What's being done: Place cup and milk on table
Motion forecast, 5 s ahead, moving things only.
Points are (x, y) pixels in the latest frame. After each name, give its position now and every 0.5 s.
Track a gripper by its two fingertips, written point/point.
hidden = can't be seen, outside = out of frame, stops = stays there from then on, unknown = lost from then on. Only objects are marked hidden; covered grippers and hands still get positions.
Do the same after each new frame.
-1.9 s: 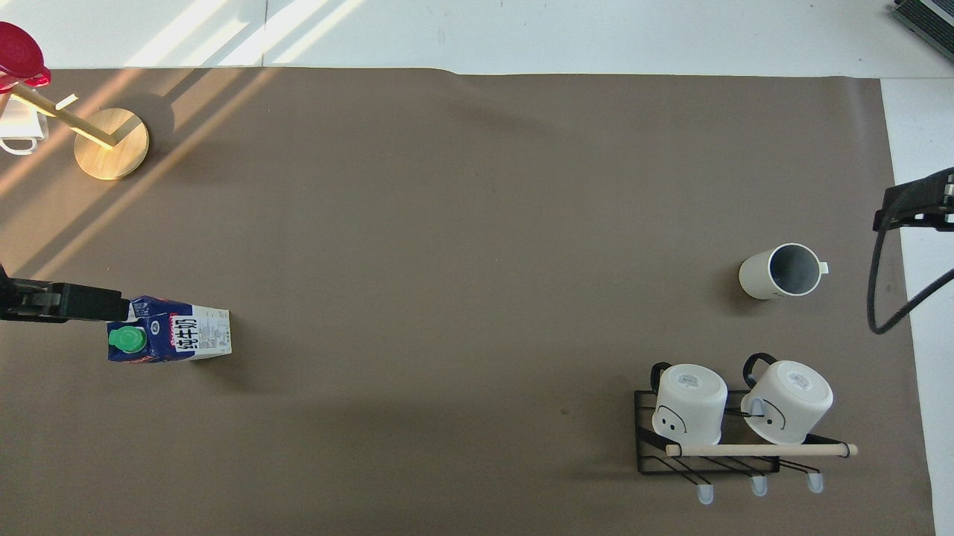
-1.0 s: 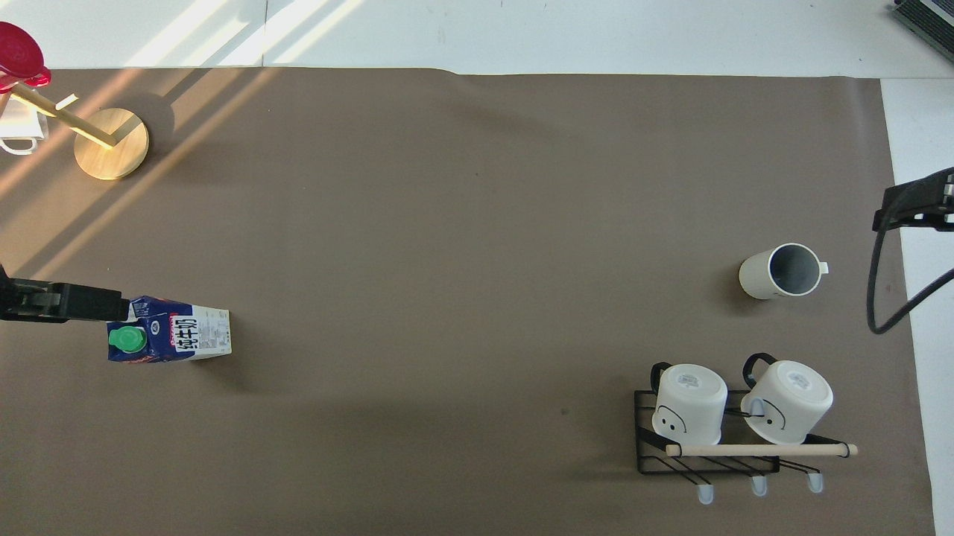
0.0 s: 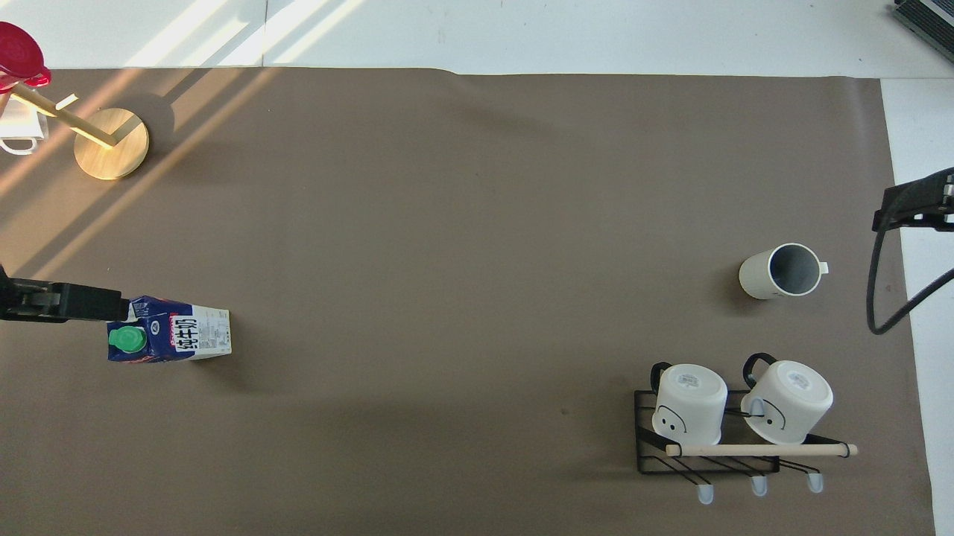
white mug with grey interior: (781, 272) (781, 272) (781, 272) (781, 272) (781, 272) (781, 272) (781, 272) (781, 272) (783, 274) (783, 265) (718, 241)
robot's left gripper: (116, 308)/(29, 305) (116, 308)/(29, 305) (116, 307)/(29, 305) (102, 306)/(15, 306) (103, 312)/(16, 312) (127, 327)/(49, 330) (154, 330)/(84, 332) (170, 332)/(105, 334) (176, 331)/(110, 332) (173, 328)/(113, 328) (160, 323)/(127, 323)
robot's right gripper: outside/(882, 222) outside/(884, 219) outside/(876, 214) (916, 252)/(837, 236) (864, 273)/(797, 258) (842, 270)/(780, 255) (810, 273)/(754, 260) (789, 282)/(748, 273) (768, 274)/(765, 274) (757, 252)/(754, 251) (686, 232)/(683, 232)

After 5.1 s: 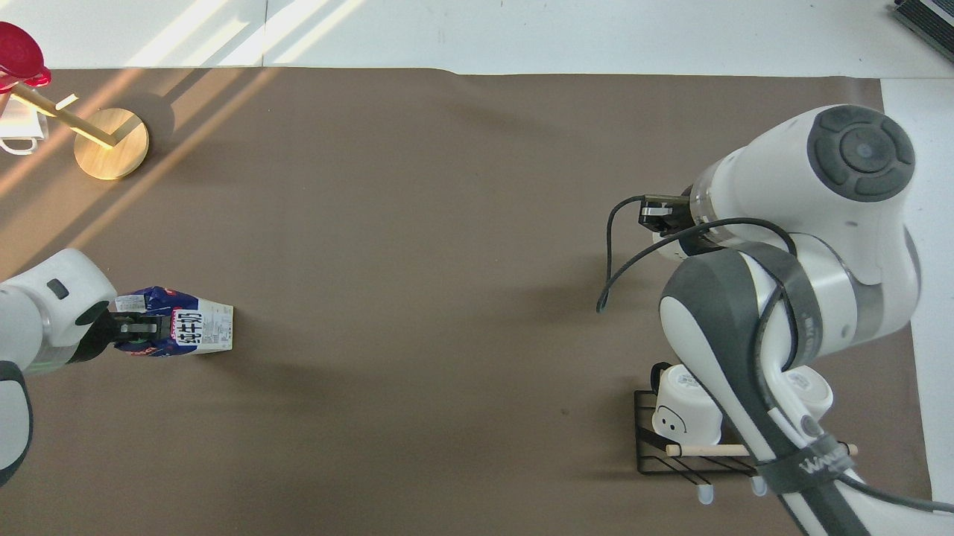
white mug with grey interior: (693, 235) (615, 241) (519, 277) hidden hidden hidden hidden (464, 323) stops
blue milk carton with green cap: (171, 323) (163, 294) (184, 277) (191, 278) (195, 278) (201, 281) (224, 292) (259, 300) (311, 312) (363, 325) (380, 330)
robot's left gripper: (158, 320)/(129, 319) (145, 290)/(115, 291) (170, 270)/(139, 272) (182, 271)/(150, 274) (182, 271)/(150, 275) (182, 272)/(151, 276) (218, 285)/(187, 289) (273, 297)/(242, 303) (348, 318)/(319, 322) (367, 323)/(340, 328) (375, 329)/(349, 334)
robot's right gripper: (668, 230)/(665, 229) (595, 235)/(592, 234) (505, 268)/(502, 267) (461, 299)/(458, 298) (442, 326)/(439, 325) (460, 321)/(430, 319) (492, 287)/(440, 277) (601, 236)/(537, 210) (700, 213)/(633, 185) (794, 222)/(723, 191) (840, 234)/(764, 204)

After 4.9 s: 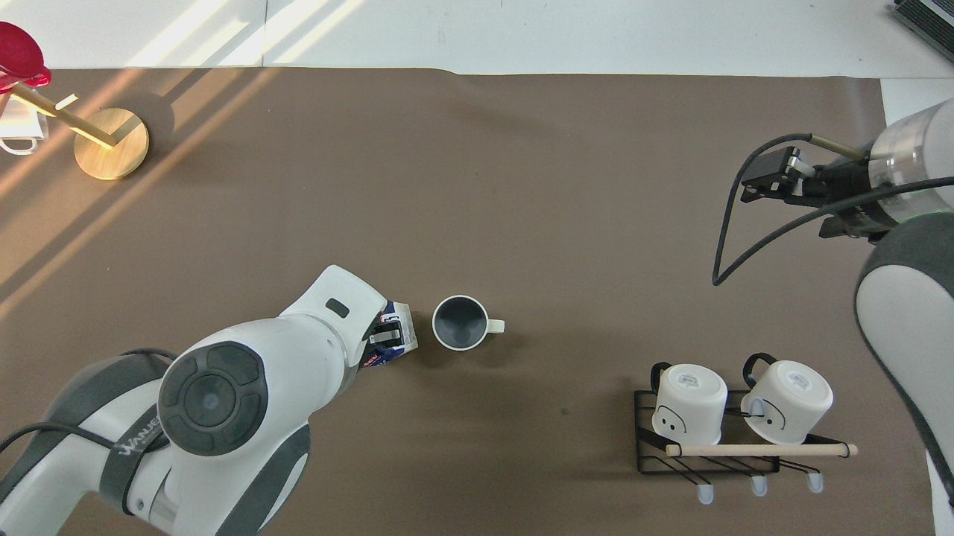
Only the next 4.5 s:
robot's left gripper: (376, 329)/(349, 334) (377, 329)/(351, 333) (385, 327)/(344, 334) (386, 314)/(318, 327) (298, 290)/(218, 294) (174, 272)/(86, 267) (122, 271)/(30, 266) stops
robot's right gripper: (837, 234)/(763, 203) (862, 242)/(782, 211) (866, 239)/(783, 219) (876, 255)/(792, 235) (878, 267)/(794, 247) (890, 267)/(806, 245) stops

